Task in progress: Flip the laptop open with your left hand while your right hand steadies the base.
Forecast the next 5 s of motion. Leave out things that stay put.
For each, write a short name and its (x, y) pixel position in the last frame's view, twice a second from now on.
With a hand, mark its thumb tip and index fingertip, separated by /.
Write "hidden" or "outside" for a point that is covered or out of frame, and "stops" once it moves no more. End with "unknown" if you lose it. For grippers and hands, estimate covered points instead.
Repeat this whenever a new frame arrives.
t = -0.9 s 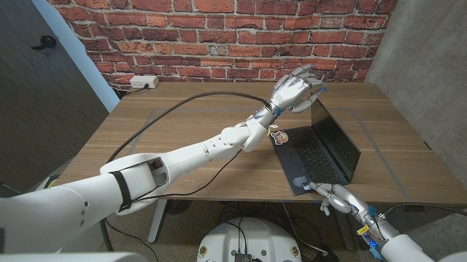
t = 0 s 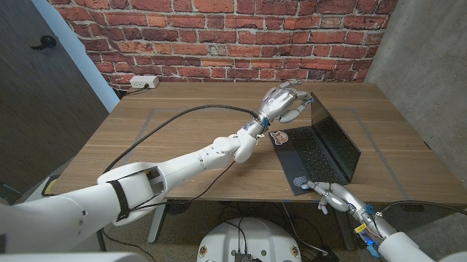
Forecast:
black laptop with stickers: (319, 148) (319, 148) (320, 148) (323, 148) (326, 147) (328, 147) (329, 147) (334, 146) (339, 146) stops
left robot hand: (311, 100)/(306, 93) (315, 109)/(313, 102) (323, 110)/(321, 104) (329, 112)/(325, 107) (329, 115)/(333, 109) (331, 118)/(338, 112) (333, 120)/(342, 116) (340, 125)/(355, 116) (350, 126)/(367, 117) (347, 127)/(365, 118) (314, 115)/(328, 105)
right robot hand: (309, 183)/(302, 186) (309, 183)/(302, 186) (309, 182)/(302, 186) (309, 182)/(303, 186) (310, 181)/(303, 185) (309, 180)/(302, 184) (309, 178)/(301, 183) (309, 177)/(301, 181) (309, 177)/(301, 181) (308, 175)/(301, 179) (306, 164)/(298, 169)

